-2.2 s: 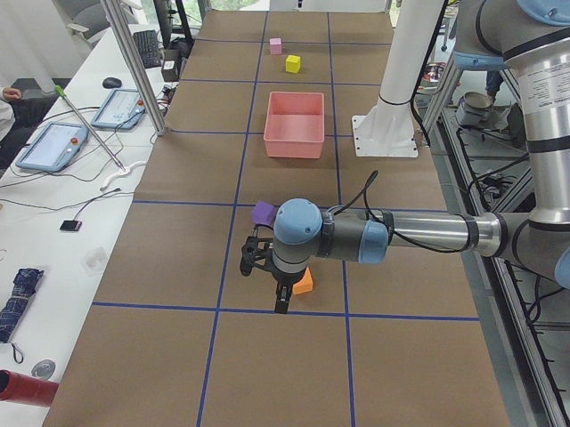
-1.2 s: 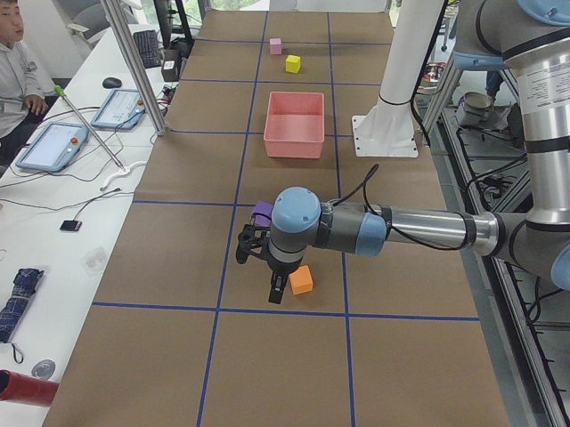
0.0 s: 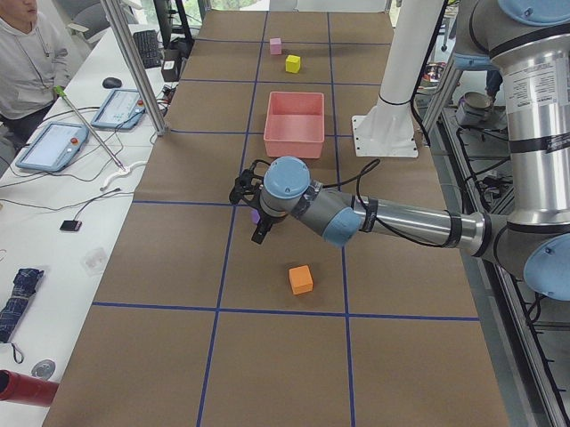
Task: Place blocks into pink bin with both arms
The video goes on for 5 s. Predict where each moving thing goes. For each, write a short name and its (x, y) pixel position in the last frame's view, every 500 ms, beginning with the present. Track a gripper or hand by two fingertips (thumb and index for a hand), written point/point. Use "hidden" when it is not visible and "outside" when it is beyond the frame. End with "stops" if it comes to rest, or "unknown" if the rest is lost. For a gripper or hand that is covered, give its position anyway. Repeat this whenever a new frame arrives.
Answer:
purple block: (265, 213) (265, 213) (265, 213) (265, 213) (264, 213) (265, 189) (268, 163) (280, 149) (292, 135) (295, 132) (295, 132)
human hand on the left: outside outside outside outside outside outside (18, 119)/(24, 138) outside outside outside (45, 115)/(43, 122)
human hand on the right: outside (64, 82)/(66, 86) (60, 75)/(64, 78) (55, 68)/(62, 69) (51, 66)/(58, 68) (50, 64)/(57, 67) (49, 64)/(56, 65) (49, 66)/(56, 68) (48, 68)/(55, 71) (46, 69)/(54, 72) (44, 69)/(51, 73)
robot's left gripper: (260, 235)/(274, 209) (265, 230)/(275, 206) (264, 222)/(275, 202) (260, 221)/(271, 203) (261, 219)/(271, 203) (263, 201)/(270, 191) (265, 150)/(270, 139) (282, 119)/(285, 109) (283, 123)/(289, 108) (277, 143)/(288, 129) (276, 146)/(286, 133)
robot's right gripper: outside (285, 0)/outside (285, 1)/outside (285, 0)/outside (285, 1)/outside (285, 1)/outside (286, 2)/outside (286, 10)/(282, 5) (286, 19)/(278, 14) (292, 35)/(283, 30) (291, 47)/(290, 42)

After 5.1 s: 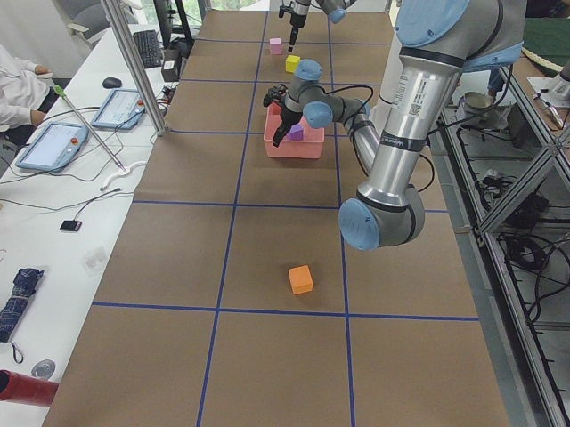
yellow block: (293, 64) (293, 64) (293, 64) (292, 64) (291, 63) (288, 62) (281, 64) (276, 70) (288, 88) (299, 105) (303, 112)
human hand on the left: (45, 115)/(43, 122) (42, 110)/(43, 116) (40, 106)/(44, 111) (37, 110)/(41, 115) (32, 121)/(34, 127) (30, 129)/(30, 135) stops
human hand on the right: (44, 69)/(51, 73) (43, 76)/(51, 79) (43, 82)/(51, 86) stops
robot's left gripper: (276, 146)/(286, 133) (275, 146)/(286, 132) (275, 146)/(286, 132) (275, 147)/(286, 133) (276, 148)/(286, 134) (273, 150)/(284, 136) (260, 175)/(276, 161) (268, 214)/(284, 197) (283, 252)/(296, 230) (298, 281)/(302, 254) (306, 291)/(302, 263)
robot's right gripper: (290, 51)/(291, 44) (290, 60)/(294, 52) (291, 62)/(295, 55) (292, 65)/(296, 57) (294, 68)/(297, 60) (290, 64)/(291, 59) (281, 68)/(280, 64) (280, 73)/(280, 69) (292, 91)/(292, 84) (290, 89)/(291, 77) (277, 70)/(276, 59)

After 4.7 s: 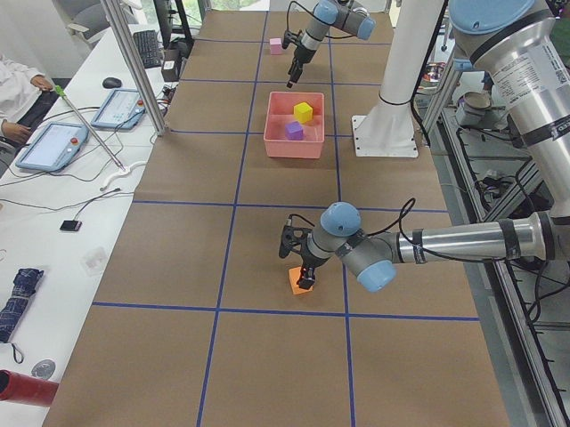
orange block: (301, 279) (301, 279) (301, 279) (301, 279) (301, 279) (300, 277) (288, 233) (284, 187) (283, 140) (282, 118) (281, 126)
robot's left gripper: (302, 288)/(303, 260) (307, 291)/(303, 264) (309, 288)/(306, 262) (302, 290)/(301, 264) (304, 291)/(303, 266) (300, 287)/(301, 270) (288, 252)/(291, 236) (274, 187)/(276, 173) (280, 138)/(281, 125) (287, 116)/(288, 103) (288, 115)/(290, 98)
robot's right gripper: (284, 82)/(285, 71) (274, 64)/(272, 53) (269, 47)/(265, 37) (268, 39)/(263, 29) (269, 38)/(263, 27) (267, 33)/(261, 23) (268, 26)/(262, 16) (270, 30)/(265, 21) (272, 33)/(268, 24) (269, 35)/(266, 26) (269, 38)/(268, 30)

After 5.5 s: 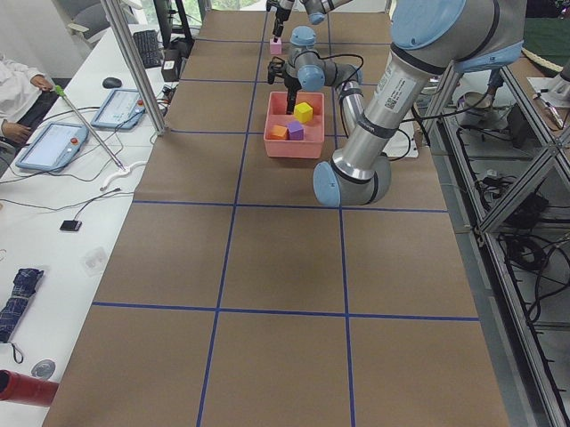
pink block: (275, 46) (275, 46) (274, 47) (272, 48) (273, 52) (277, 61) (280, 71) (281, 93) (285, 112) (289, 119) (289, 119)
robot's left gripper: (288, 115)/(290, 98) (288, 115)/(290, 98) (287, 116)/(289, 99) (274, 132)/(281, 117) (262, 164)/(274, 149) (255, 216)/(269, 197) (258, 240)/(271, 217) (259, 243)/(272, 221) (259, 249)/(271, 226) (260, 254)/(271, 231) (264, 273)/(273, 247)
robot's right gripper: (275, 42)/(274, 35) (277, 46)/(276, 39) (277, 50)/(275, 43) (274, 51)/(272, 46) (272, 46)/(271, 42) (269, 47)/(269, 44) (276, 67)/(278, 62) (282, 90)/(284, 83) (275, 90)/(278, 79) (261, 68)/(261, 57) (253, 45)/(250, 34)

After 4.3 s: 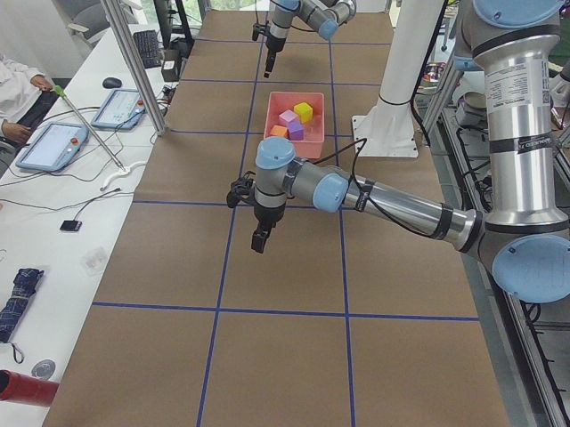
human hand on the right: (42, 85)/(51, 89) outside outside outside outside outside outside (52, 58)/(58, 62) (49, 56)/(53, 59) (40, 45)/(39, 43) (31, 33)/(25, 27)
robot's left gripper: (259, 251)/(271, 228) (260, 263)/(270, 239) (270, 287)/(278, 258) (281, 303)/(286, 271) (289, 309)/(292, 276) stops
robot's right gripper: (267, 80)/(269, 69) (255, 56)/(253, 45) (253, 32)/(249, 22) (266, 12)/(262, 4) (281, 5)/outside outside (286, 2)/outside (290, 6)/outside stops

